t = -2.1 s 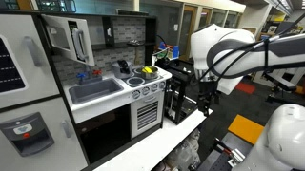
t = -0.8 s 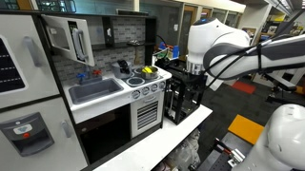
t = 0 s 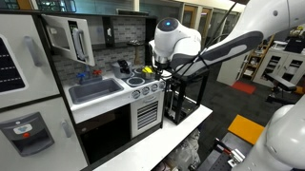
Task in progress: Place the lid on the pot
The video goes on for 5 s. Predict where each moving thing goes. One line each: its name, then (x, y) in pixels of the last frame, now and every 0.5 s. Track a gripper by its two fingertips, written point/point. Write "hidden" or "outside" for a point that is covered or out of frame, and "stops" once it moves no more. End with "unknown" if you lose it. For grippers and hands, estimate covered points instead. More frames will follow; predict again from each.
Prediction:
gripper: (162, 66)/(158, 79) (150, 54)/(149, 67) (146, 47)/(144, 60) (143, 43)/(140, 56) (140, 42)/(136, 55) (140, 42)/(136, 55) (141, 43)/(137, 56) (137, 41)/(135, 55) (136, 37)/(135, 51) (137, 37)/(137, 50) (137, 40)/(137, 47)

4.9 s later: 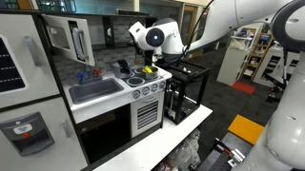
small metal pot lid: (136, 43) (136, 43) (136, 43) (138, 43) (142, 46) (148, 55) (152, 63) (153, 68) (154, 70) (153, 70) (151, 71)
gripper: (137, 39)/(137, 48) (137, 44)/(137, 46) (137, 44)/(137, 45) (138, 44)/(138, 45) (143, 45)/(143, 46) (150, 52)/(150, 53) (154, 62)/(154, 63) (155, 66)/(155, 67) (155, 67)/(155, 68) (153, 69)/(153, 70) (149, 69)/(149, 70)

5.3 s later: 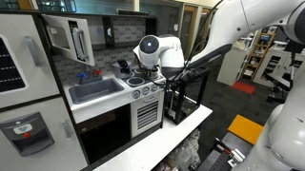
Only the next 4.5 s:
gripper: (148, 69)/(148, 70) (148, 69)/(148, 70) (149, 69)/(149, 69) (149, 69)/(149, 70) (150, 64)/(150, 72) (151, 60)/(150, 73) (154, 59)/(153, 71) (156, 59)/(155, 71) (156, 60)/(156, 71) (158, 62)/(157, 71)

